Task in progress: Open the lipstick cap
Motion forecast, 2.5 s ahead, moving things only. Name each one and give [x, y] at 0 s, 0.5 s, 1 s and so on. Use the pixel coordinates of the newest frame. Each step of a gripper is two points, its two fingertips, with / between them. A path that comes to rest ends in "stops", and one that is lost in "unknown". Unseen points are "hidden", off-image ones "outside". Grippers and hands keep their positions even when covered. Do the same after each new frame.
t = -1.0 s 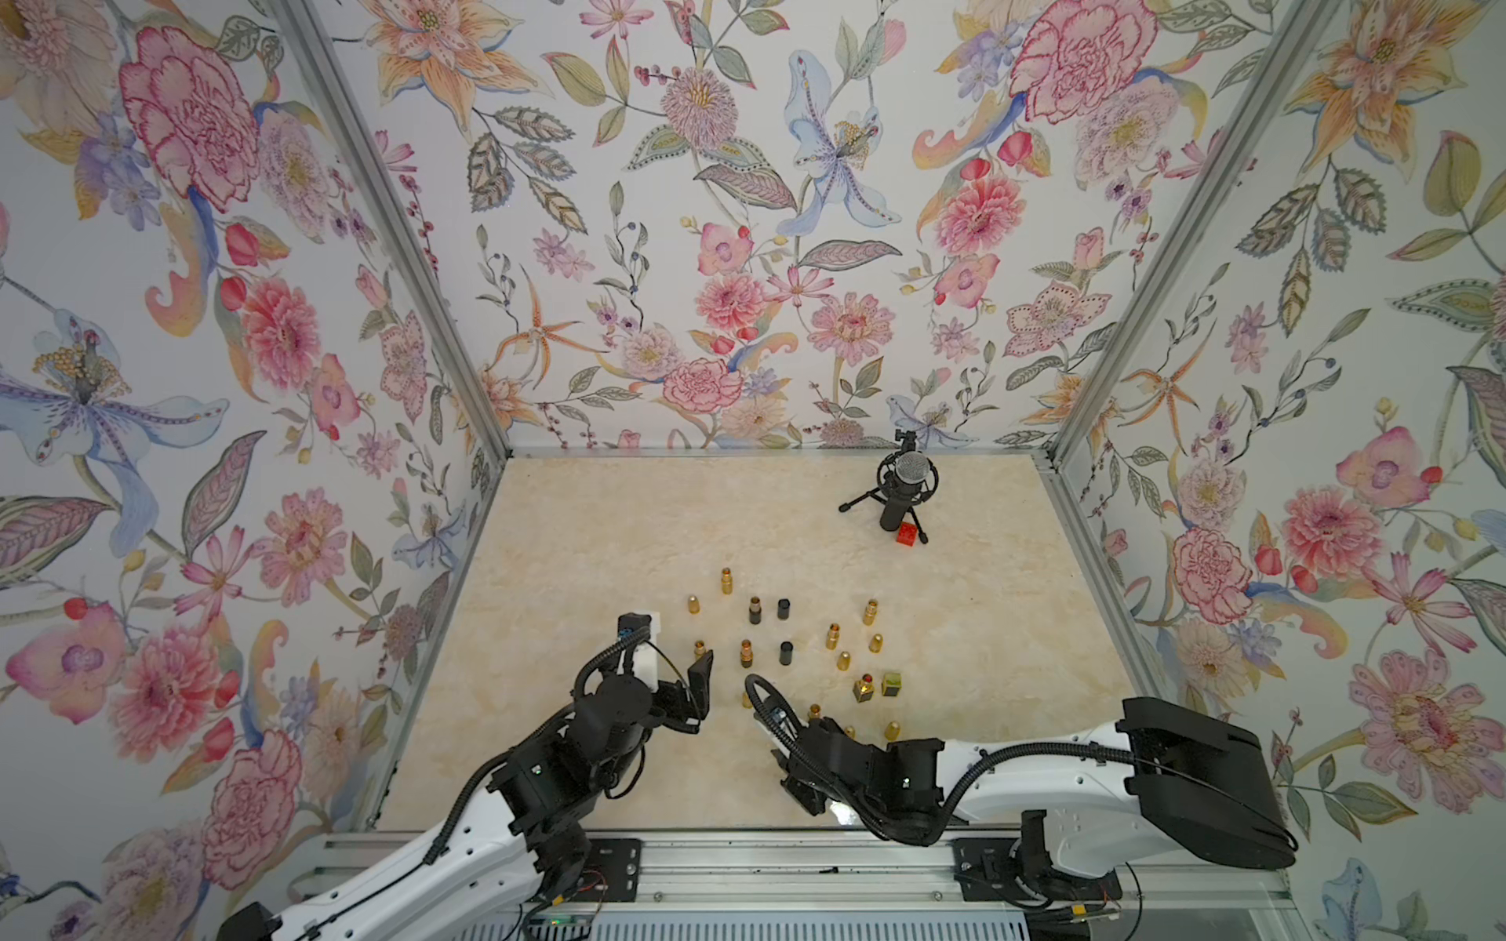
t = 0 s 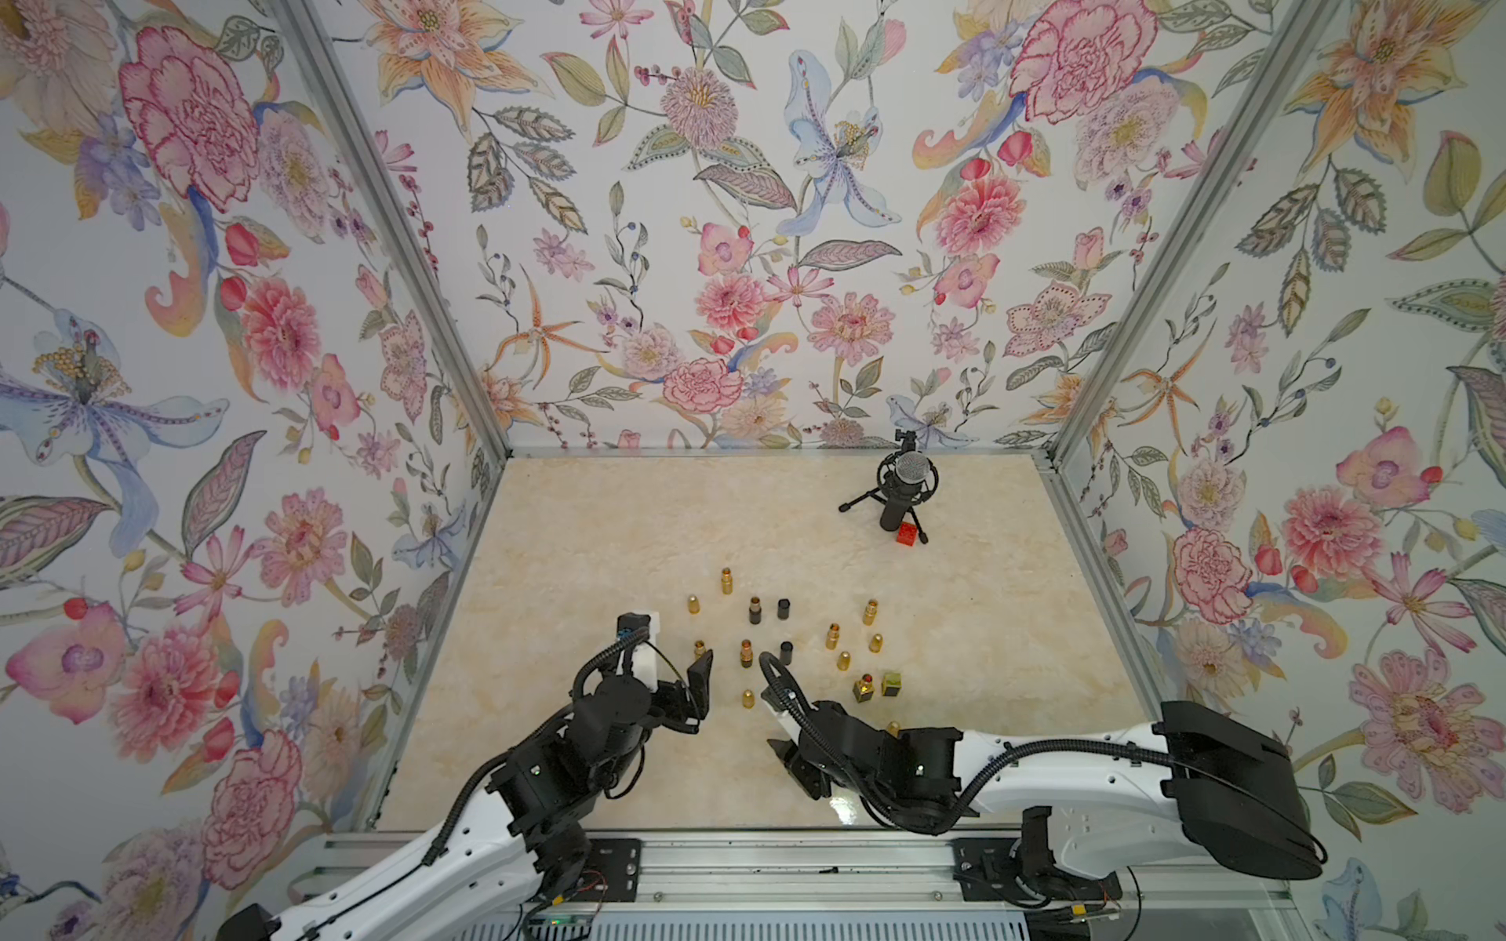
robot's left gripper: [648, 643]/[710, 653] [595, 598]/[663, 589] [491, 623]/[555, 595] [506, 606]/[571, 592] [525, 600]/[589, 592] [524, 582]/[588, 573]
robot's right gripper: [770, 742]/[790, 717] [808, 596]/[868, 573] [1015, 609]/[1080, 632] [988, 592]/[1050, 609] [971, 587]/[1031, 595] [974, 585]/[1035, 594]

